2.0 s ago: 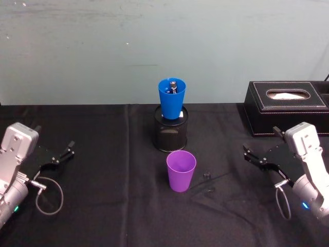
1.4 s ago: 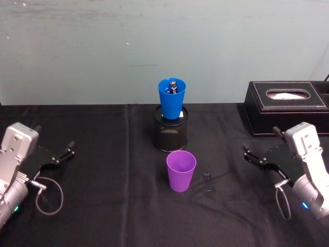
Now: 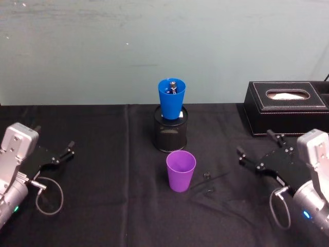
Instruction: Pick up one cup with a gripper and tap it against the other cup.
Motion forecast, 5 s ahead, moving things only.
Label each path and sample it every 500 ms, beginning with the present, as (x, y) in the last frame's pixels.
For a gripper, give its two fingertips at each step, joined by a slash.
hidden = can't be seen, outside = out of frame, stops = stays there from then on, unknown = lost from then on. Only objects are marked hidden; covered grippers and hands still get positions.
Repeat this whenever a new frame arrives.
purple plastic cup: (181, 170) (181, 170) (181, 170) (181, 170) (180, 169) (180, 169) (179, 169) (179, 169) (178, 161) (178, 138) (178, 124)
robot's right gripper: (239, 150)/(267, 134) (206, 185)/(229, 163) (185, 190)/(205, 166) (175, 180)/(195, 158) (170, 173)/(190, 151) (164, 171)/(184, 150) (162, 173)/(182, 152) (163, 171)/(181, 153) (164, 160)/(179, 144) (163, 137)/(179, 122) (162, 116)/(180, 102)

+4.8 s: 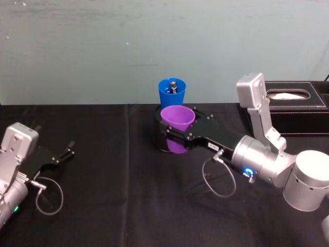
purple plastic cup: (178, 128) (178, 118) stops
robot's right gripper: (162, 124)/(179, 110) (162, 115)/(180, 101) stops

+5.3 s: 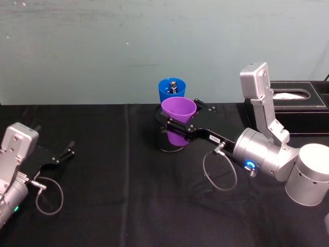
purple plastic cup: (178, 120) (178, 120) (178, 120) (176, 125) (174, 122) (172, 117) (173, 108) (174, 101) stops
robot's right gripper: (162, 116)/(180, 102) (162, 116)/(180, 102) (162, 116)/(180, 102) (160, 121)/(177, 108) (158, 120)/(174, 108) (157, 112)/(173, 100) (158, 103)/(175, 92) (159, 95)/(176, 85) stops

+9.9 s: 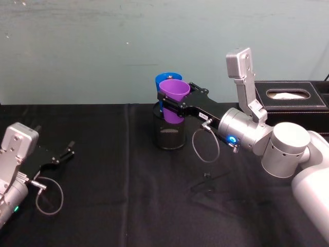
purple plastic cup: (174, 100) (174, 100) (174, 100) (174, 100) (174, 107) (173, 114) (172, 120) (172, 148) (175, 159) (179, 166) (180, 167)
robot's right gripper: (159, 95)/(176, 85) (159, 95)/(176, 85) (159, 95)/(176, 85) (159, 95)/(176, 85) (159, 95)/(176, 85) (158, 100)/(175, 90) (156, 117)/(174, 104) (156, 145)/(174, 131) (158, 163)/(176, 149) (165, 162)/(182, 150) (166, 163)/(184, 151)

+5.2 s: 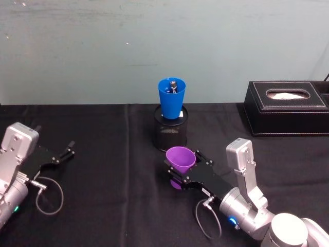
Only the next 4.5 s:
robot's right gripper: (166, 163)/(183, 151) (165, 163)/(184, 150) (162, 165)/(186, 148) (164, 141)/(191, 124) (194, 130)/(223, 118) (206, 134)/(236, 124) stops

